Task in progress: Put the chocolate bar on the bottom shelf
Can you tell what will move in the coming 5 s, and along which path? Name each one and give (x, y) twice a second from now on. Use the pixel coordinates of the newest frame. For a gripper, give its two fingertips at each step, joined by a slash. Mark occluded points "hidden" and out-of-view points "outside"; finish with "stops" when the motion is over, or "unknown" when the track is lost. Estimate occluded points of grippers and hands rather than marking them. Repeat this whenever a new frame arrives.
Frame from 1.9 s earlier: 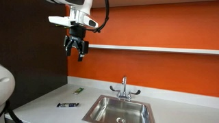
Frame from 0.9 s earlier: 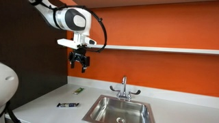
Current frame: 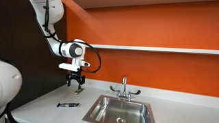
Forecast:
gripper: (80, 89)/(70, 86) (76, 93)/(66, 90) (75, 97)/(65, 95) (75, 101)/(65, 99) (75, 101)/(65, 98) (73, 102)/(64, 99) (70, 102)/(63, 98) (71, 101)/(67, 97) (72, 104)/(70, 99) (72, 106)/(71, 101) (71, 108)/(71, 103)

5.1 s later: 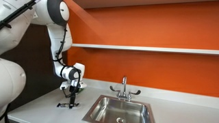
dark blue wrapped chocolate bar: (68, 105) (68, 105) (68, 106) (69, 105) (69, 104) (70, 100) (68, 96) (68, 95) (68, 91) (66, 84) (66, 74)
gripper: (71, 108)/(71, 103) (72, 108)/(71, 103) (72, 108)/(71, 105) (72, 107)/(72, 105) (73, 106)/(72, 104) (75, 101)/(74, 99) (73, 96)/(72, 94) (74, 94)/(72, 93) (75, 91)/(72, 90) (72, 83)/(69, 83) (71, 72)/(67, 72)

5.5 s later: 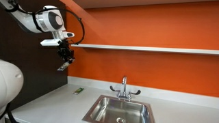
dark blue wrapped chocolate bar: (66, 65) (68, 54) (70, 46) (76, 44) (82, 42) (87, 42) (91, 43) (94, 43) (95, 43) stops
gripper: (71, 63)/(68, 63) (73, 53)/(69, 53) (75, 45)/(72, 45) (81, 41)/(78, 42) (87, 41)/(84, 42) (92, 41)/(89, 41) (96, 42)/(93, 42) (98, 43)/(95, 43) (100, 44)/(97, 45) (104, 43)/(97, 44) (105, 40)/(97, 41)

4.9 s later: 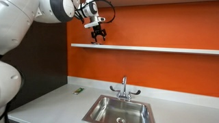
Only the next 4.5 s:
gripper: (105, 41)/(97, 42) (104, 36)/(96, 38) (102, 36)/(93, 38) (93, 40)/(84, 41) (84, 51)/(75, 52) (78, 74)/(69, 74) (79, 91)/(71, 89) (81, 99)/(73, 95) stops

